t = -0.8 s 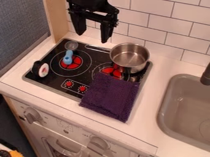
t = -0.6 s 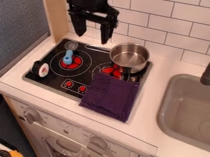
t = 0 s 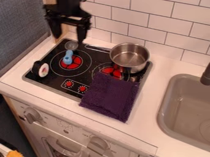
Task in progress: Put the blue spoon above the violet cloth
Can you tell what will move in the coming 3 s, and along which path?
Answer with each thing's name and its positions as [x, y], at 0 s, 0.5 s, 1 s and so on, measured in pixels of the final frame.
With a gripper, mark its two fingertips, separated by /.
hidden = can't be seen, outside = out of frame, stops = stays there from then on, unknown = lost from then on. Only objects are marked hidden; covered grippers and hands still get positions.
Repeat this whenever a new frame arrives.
blue-handled spoon: [70, 52] [70, 52] [69, 52] [65, 52] [69, 57] [87, 69] [104, 81]
black robot gripper: [57, 38]/[80, 44] [55, 50]/[77, 55] [52, 59]/[73, 62] [51, 61]/[68, 64] [59, 68]/[72, 69] [76, 82]/[90, 83] [94, 96]/[108, 97]

